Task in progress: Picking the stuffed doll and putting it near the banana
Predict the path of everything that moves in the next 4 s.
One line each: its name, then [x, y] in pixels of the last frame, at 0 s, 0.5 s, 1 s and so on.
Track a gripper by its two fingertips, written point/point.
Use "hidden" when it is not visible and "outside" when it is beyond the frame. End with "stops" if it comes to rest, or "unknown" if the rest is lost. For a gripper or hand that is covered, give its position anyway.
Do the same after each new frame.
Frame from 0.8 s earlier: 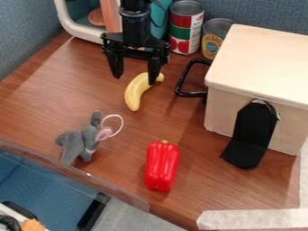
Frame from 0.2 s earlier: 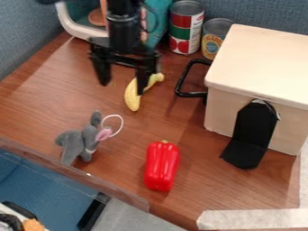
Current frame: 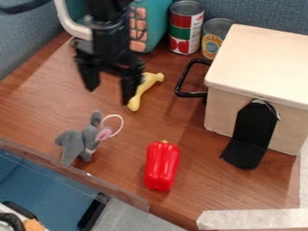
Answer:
gray stuffed bunny: [84, 139] [77, 145] [75, 151] [70, 151] [71, 121] [76, 87] [84, 80] [83, 86] [83, 86]
black robot gripper: [91, 91]/[125, 105] [77, 133]/[107, 148] [87, 147]/[105, 158] [91, 147]/[99, 153] [89, 113]/[96, 117] [89, 77]/[97, 79] [94, 72]/[102, 73] [90, 75]/[102, 77] [80, 60]/[103, 64]

